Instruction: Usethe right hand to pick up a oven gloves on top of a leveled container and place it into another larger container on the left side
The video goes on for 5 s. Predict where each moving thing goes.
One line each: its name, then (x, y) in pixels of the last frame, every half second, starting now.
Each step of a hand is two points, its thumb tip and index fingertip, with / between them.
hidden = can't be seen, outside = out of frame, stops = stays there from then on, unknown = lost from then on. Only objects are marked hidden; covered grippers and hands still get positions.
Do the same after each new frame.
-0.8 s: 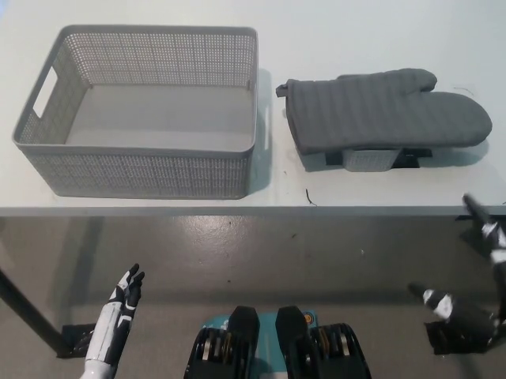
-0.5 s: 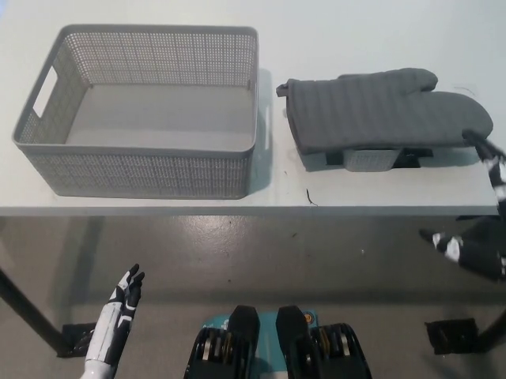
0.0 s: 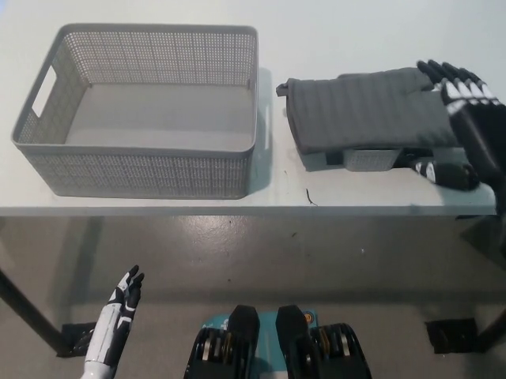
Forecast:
grey quilted oven glove: (384, 111) (387, 111) (384, 110) (381, 111) (379, 101) (378, 90) (379, 77) (381, 63) hidden hidden hidden
left robot hand: (138, 286)/(137, 267) (128, 287)/(126, 259) (128, 284)/(126, 257) (128, 283)/(126, 256) (129, 283)/(127, 255) (129, 284)/(127, 256) (130, 288)/(128, 260) (130, 289)/(128, 260) (131, 289)/(130, 261) (132, 294)/(130, 266) (133, 295)/(132, 266)
right robot hand: (408, 163)/(419, 64) (431, 140)/(417, 49) (431, 142)/(420, 61) (414, 156)/(398, 77) (413, 152)/(402, 90) (411, 145)/(404, 100) (407, 126)/(406, 94) (394, 90)/(398, 61) (360, 0)/(372, 0) outside outside

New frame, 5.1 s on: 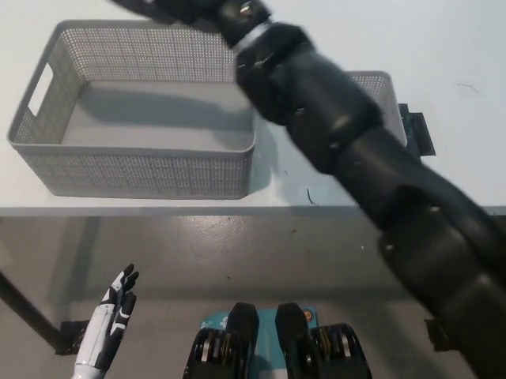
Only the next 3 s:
grey quilted oven glove: (119, 0) (87, 33) (142, 93) (149, 106) stops
left robot hand: (133, 294)/(132, 265) (136, 283)/(136, 255) (139, 282)/(139, 253) (141, 287)/(141, 259) (142, 289)/(142, 260) (143, 287)/(143, 258) (144, 274)/(145, 246)
right robot hand: (162, 0)/(162, 0) (116, 25)/(107, 4) (118, 32)/(134, 0) outside (297, 14)/(368, 0) (371, 106)/(459, 23) (403, 245)/(492, 116)

